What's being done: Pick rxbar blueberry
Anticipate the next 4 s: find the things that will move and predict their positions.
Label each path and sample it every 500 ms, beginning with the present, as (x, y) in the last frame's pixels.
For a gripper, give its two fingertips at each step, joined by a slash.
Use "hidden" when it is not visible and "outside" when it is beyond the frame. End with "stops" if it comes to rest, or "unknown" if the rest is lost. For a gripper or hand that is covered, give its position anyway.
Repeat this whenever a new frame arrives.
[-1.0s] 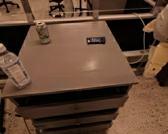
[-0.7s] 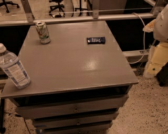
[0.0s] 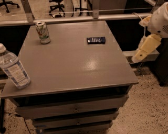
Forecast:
dark blue RXBAR blueberry bar: (96, 41) (96, 41) (96, 41) (96, 41) (96, 41) (96, 41) (97, 40) (97, 39) (98, 36)
robot gripper: (134, 60)/(140, 23) (122, 54)/(129, 23) (110, 47)/(119, 23) (100, 44)/(111, 24) (97, 45)/(108, 27) (95, 43)/(102, 32) (95, 41)/(98, 35) (96, 40)/(98, 35) (96, 37)/(98, 31)

